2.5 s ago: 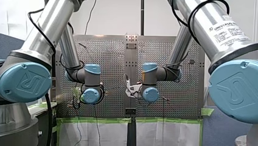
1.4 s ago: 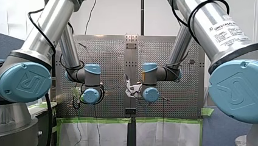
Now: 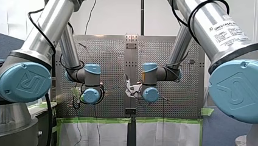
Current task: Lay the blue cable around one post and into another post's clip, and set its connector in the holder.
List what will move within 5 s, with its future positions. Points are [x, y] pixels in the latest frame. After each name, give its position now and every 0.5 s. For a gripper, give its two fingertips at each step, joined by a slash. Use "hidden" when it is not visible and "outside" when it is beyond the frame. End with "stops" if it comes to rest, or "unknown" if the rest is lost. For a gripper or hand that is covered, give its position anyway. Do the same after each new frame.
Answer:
thin blue cable: [104, 99] [104, 99] [104, 99] [104, 99] [104, 99] [104, 99] [104, 99] [104, 100] [103, 101] [100, 101] [97, 100]
left gripper: [102, 84]/[102, 86] [102, 84]/[102, 86] [102, 84]/[102, 86] [102, 84]/[102, 86] [102, 84]/[102, 86] [102, 84]/[102, 86] [102, 84]/[102, 86] [102, 84]/[102, 86] [101, 85]/[101, 87] [97, 88]/[97, 91] [94, 90]/[94, 93]
right gripper: [144, 89]/[144, 91] [144, 89]/[144, 91] [144, 89]/[144, 91] [144, 89]/[144, 91] [144, 89]/[144, 91] [144, 89]/[144, 91] [144, 91]/[144, 93] [143, 94]/[143, 97] [143, 96]/[143, 98] [143, 96]/[143, 98] [142, 93]/[142, 96]

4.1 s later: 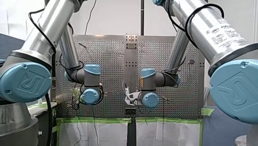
thin blue cable: [103, 101] [100, 101] [97, 98] [96, 92] [96, 82] [94, 73] [90, 67] [87, 61] [83, 58] [83, 59] [80, 61]
left gripper: [101, 85]/[101, 87] [97, 89]/[97, 92] [94, 89]/[94, 91] [96, 81]/[96, 84] [98, 69]/[98, 72] [98, 55]/[98, 58] [95, 44]/[95, 46] [92, 32]/[92, 34] [88, 26]/[88, 28] [85, 29]/[85, 32] [80, 31]/[80, 33]
right gripper: [143, 96]/[143, 98] [143, 96]/[143, 98] [142, 91]/[142, 93] [141, 77]/[141, 79] [139, 63]/[139, 65] [136, 52]/[136, 55] [131, 47]/[131, 50] [127, 43]/[127, 45] [123, 40]/[123, 43] [120, 39]/[120, 42] [119, 41]/[119, 43]

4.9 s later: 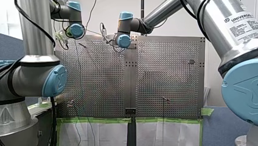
thin blue cable: [81, 61] [78, 61] [74, 61] [75, 61] [77, 62] [80, 64] [84, 67] [89, 70] [96, 74] [105, 78] [110, 78]
left gripper: [82, 30]/[82, 32] [75, 34]/[75, 37] [67, 39]/[67, 41] [67, 41]/[67, 43] [69, 43]/[69, 45] [71, 47]/[71, 50] [74, 50]/[74, 53] [75, 51]/[75, 53] [76, 51]/[76, 54] stops
right gripper: [119, 41]/[119, 43] [119, 41]/[119, 44] [119, 41]/[119, 44] [123, 42]/[123, 45] [127, 47]/[127, 50] [133, 56]/[133, 59] [138, 66]/[138, 69] [142, 79]/[142, 82] [149, 94]/[149, 96] [162, 111]/[162, 113] [172, 110]/[172, 113]

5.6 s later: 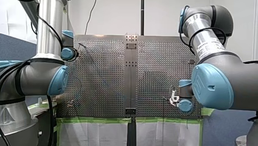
thin blue cable: [114, 75] [118, 77] [120, 78] [117, 84] [114, 90] [113, 94] [113, 95] stops
left gripper: [77, 52]/[77, 54] [78, 52]/[78, 54] [78, 52]/[78, 54] [78, 52]/[78, 54] [79, 51]/[79, 55] [79, 49]/[79, 56] [77, 46]/[78, 54] [76, 43]/[77, 49] [75, 38]/[76, 43] [74, 34]/[75, 37] [75, 29]/[77, 30]
right gripper: [181, 99]/[181, 102] [189, 104]/[189, 106] [191, 106]/[191, 108] [186, 105]/[186, 108] [181, 105]/[181, 107] [180, 105]/[180, 108] [179, 105]/[179, 108] stops

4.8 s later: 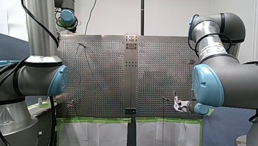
left gripper: [75, 31]/[76, 33] [75, 26]/[77, 27] [74, 32]/[77, 33] [74, 37]/[77, 37] [74, 39]/[76, 39] [74, 39]/[76, 40] [75, 40]/[78, 40] [82, 40]/[84, 40] [92, 53]/[94, 53] [101, 66]/[103, 66] [108, 72]/[110, 71]

